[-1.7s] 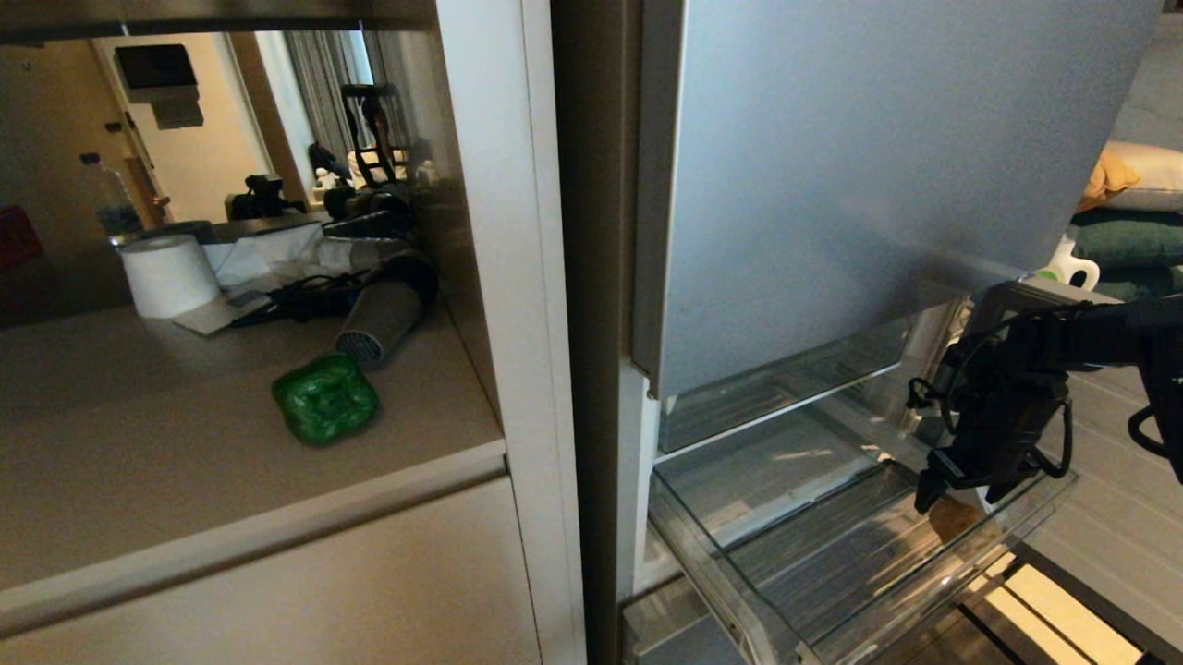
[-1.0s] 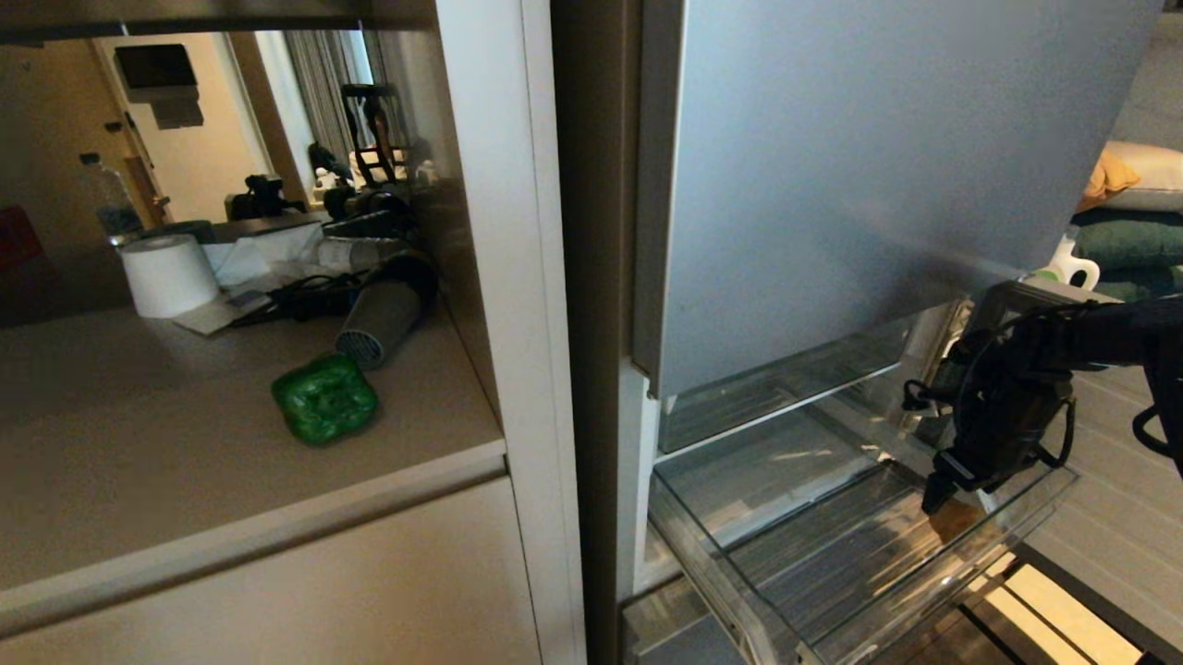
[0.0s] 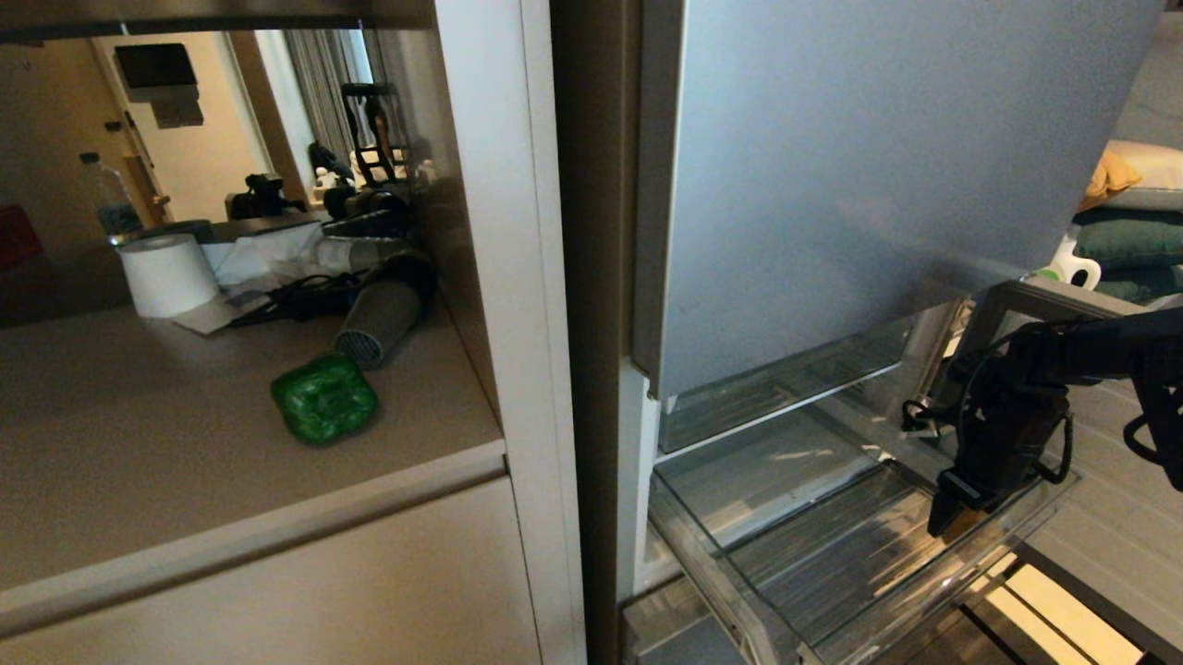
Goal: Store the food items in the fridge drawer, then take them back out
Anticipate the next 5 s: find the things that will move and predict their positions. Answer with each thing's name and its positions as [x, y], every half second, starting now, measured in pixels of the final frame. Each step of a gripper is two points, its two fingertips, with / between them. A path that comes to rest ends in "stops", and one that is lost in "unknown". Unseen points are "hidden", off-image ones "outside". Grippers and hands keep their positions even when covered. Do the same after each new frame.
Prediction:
brown potato: [954, 519] [954, 520] [955, 520] [955, 521] [952, 523] [949, 524] [944, 528] [940, 532] [935, 536] stops
right gripper: [934, 536]/[982, 510] [938, 536]/[980, 509] [943, 537]/[979, 507] [943, 538]/[977, 507] [929, 538]/[975, 512] [914, 538]/[973, 516] [905, 537]/[967, 517] [898, 536]/[961, 517] [891, 537]/[956, 518] [895, 547]/[957, 526] [898, 558]/[958, 534]

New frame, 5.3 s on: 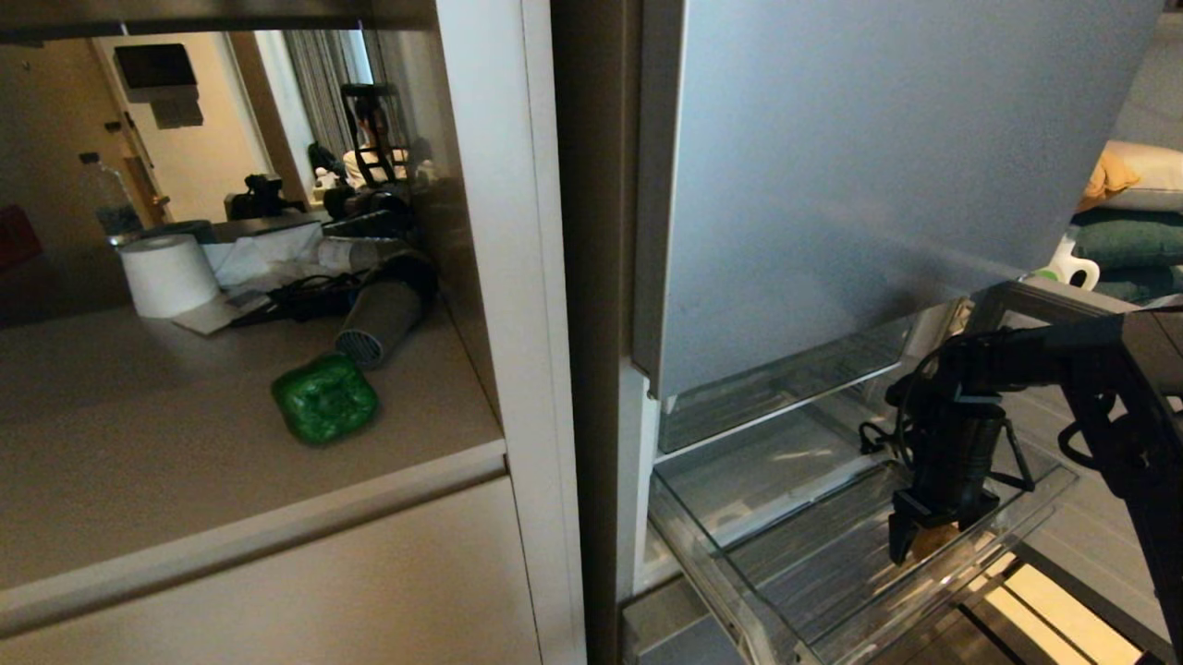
brown potato: [932, 538] [928, 537] [909, 528] [912, 508] [918, 510] [923, 514] [928, 518] [925, 507] [923, 494] [945, 500] [967, 506]
right gripper: [896, 563]/[956, 536] [906, 564]/[942, 535] [889, 543]/[926, 519] [892, 526]/[928, 503] [902, 533]/[930, 504] [902, 529]/[933, 503] [902, 524]/[936, 503] [898, 510]/[933, 492] [895, 496]/[930, 481] [913, 503]/[946, 484] [931, 510]/[962, 487]

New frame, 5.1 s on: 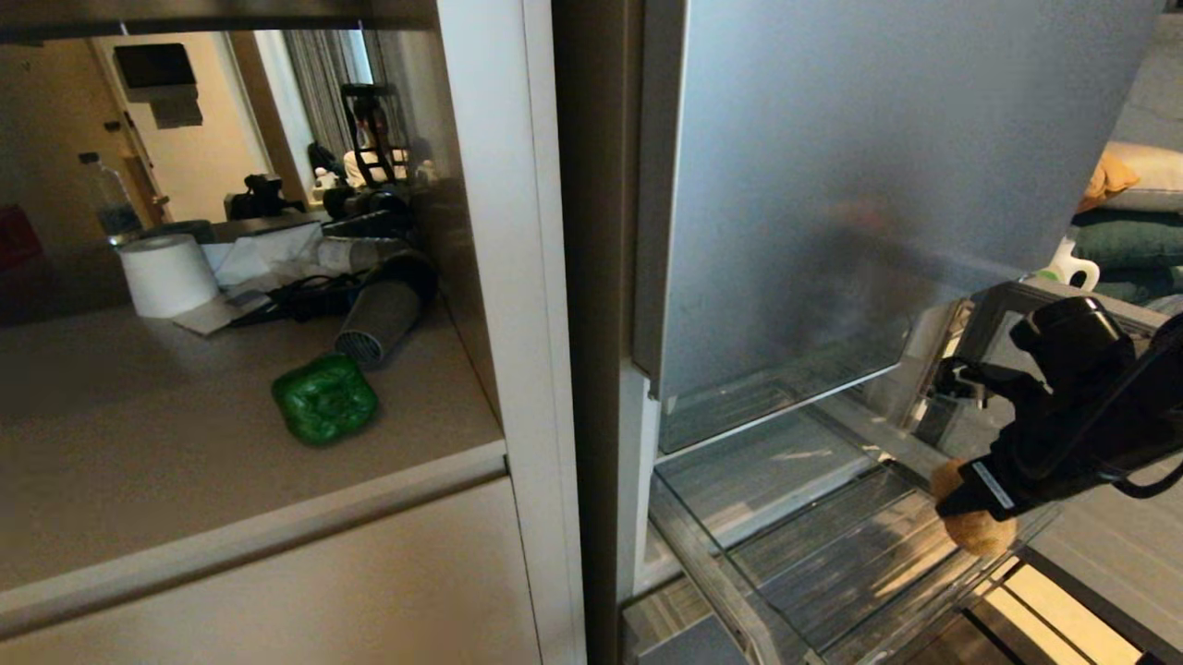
brown potato: [972, 508] [1017, 533] [1061, 558] [1148, 603] [1179, 609] [1179, 625] [1154, 650] [1137, 663] [1046, 613] [888, 515] [729, 417]
green bell pepper: [325, 399] [325, 399] [325, 399] [328, 399] [332, 399] [380, 390] [572, 367] [681, 363] [708, 364] stops
clear plastic fridge drawer: [861, 550] [861, 550] [861, 550] [861, 550] [863, 551] [903, 571] [1055, 636] [1125, 656] [1137, 656] stops
right gripper: [935, 512]/[967, 488] [975, 535]/[1007, 509] [1015, 558]/[1048, 530] [1097, 592]/[1130, 562] [1132, 593]/[1164, 568] [1134, 611]/[1166, 584] [1109, 643]/[1147, 617] outside outside outside [662, 427]/[725, 364]

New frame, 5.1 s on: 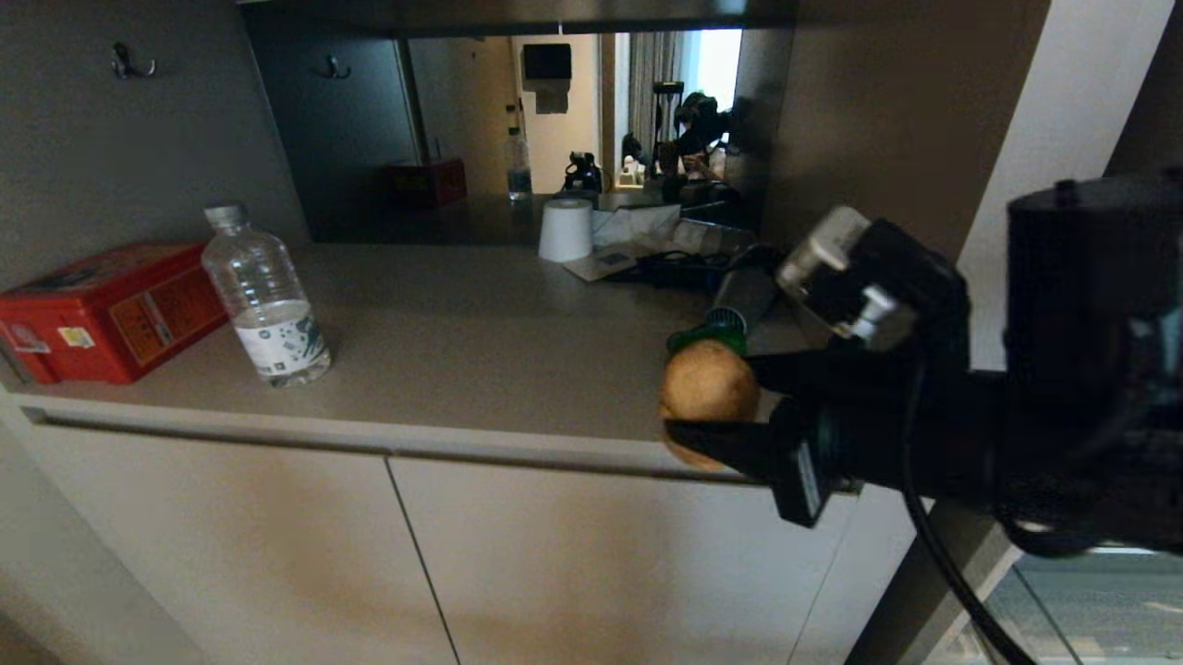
brown potato: [708, 405] [621, 343] [597, 314] [594, 316] [598, 316] stops
right gripper: [662, 427]/[725, 364] [581, 356]/[636, 320] [563, 328]/[617, 296] [560, 331]/[617, 297] [560, 334]/[622, 297] [561, 330]/[639, 297] [565, 356]/[635, 317] [569, 398]/[620, 347] [760, 613]/[710, 504] [969, 662]/[924, 539] [1054, 663]/[1008, 627]

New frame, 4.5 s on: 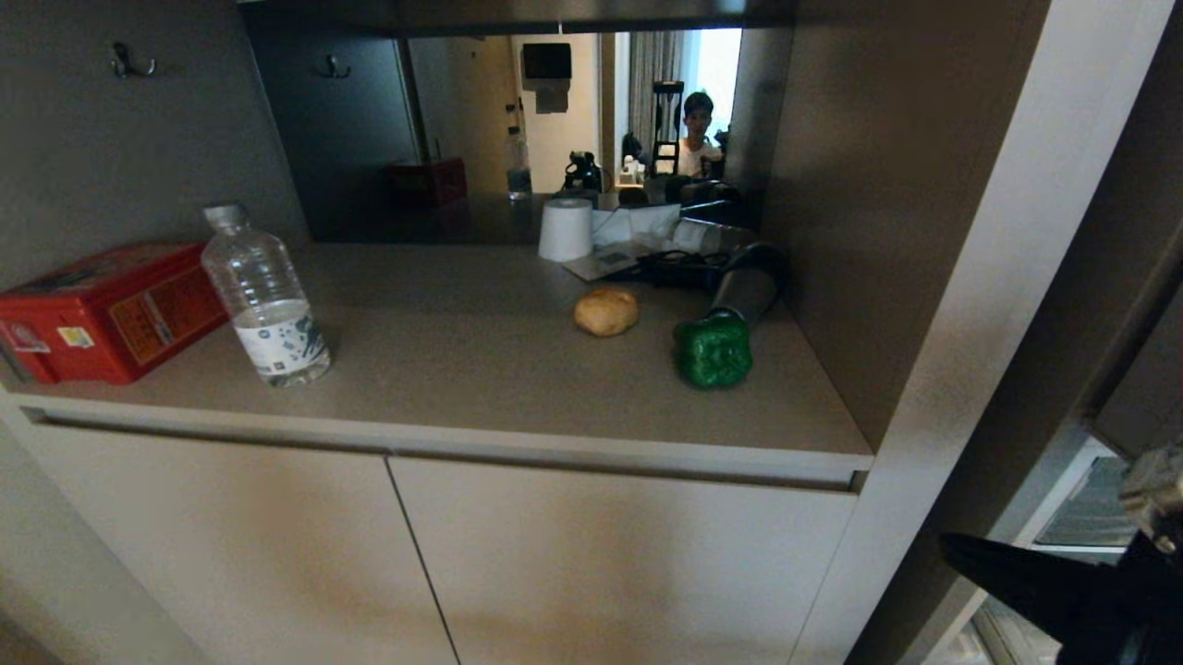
clear plastic fridge drawer: [1137, 656] [1137, 656] [1137, 656] [1137, 656] [1137, 656] [1137, 656] [1136, 653] [1135, 649] [1132, 637] [1121, 610] [1105, 587]
right gripper: [983, 663]/[939, 541] [1060, 663]/[1014, 633] outside outside outside outside outside outside outside outside [1153, 617]/[1137, 598]

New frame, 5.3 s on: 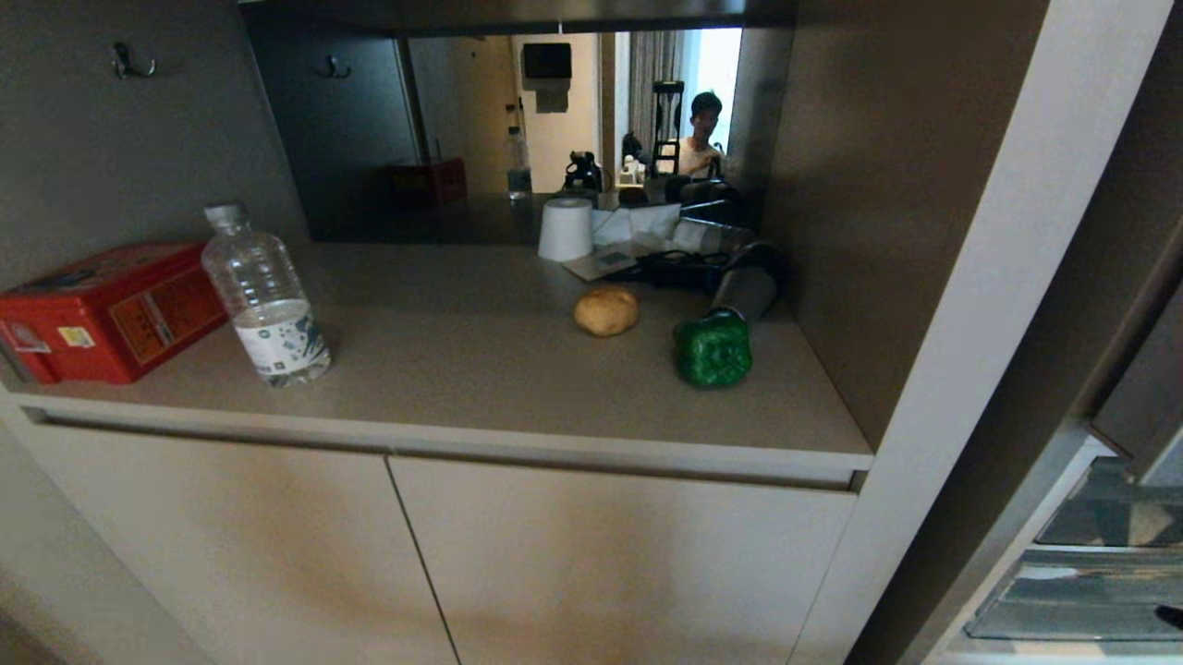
brown potato: [604, 310] [604, 310] [604, 310] [604, 310] [604, 310] [516, 317] [408, 331] hidden hidden hidden hidden
green bell pepper: [712, 351] [712, 351] [712, 351] [712, 351] [712, 351] [620, 351] [461, 370] [261, 423] [61, 476] [10, 488] [11, 488]
clear plastic fridge drawer: [1105, 587] [1105, 587] [1105, 587] [1105, 587] [1105, 587] [1033, 542] [890, 490] [749, 472] [607, 454] [571, 449] [571, 449]
right gripper: [1170, 626]/[1155, 610] outside [1141, 659]/[1122, 637] outside outside outside outside outside outside outside outside

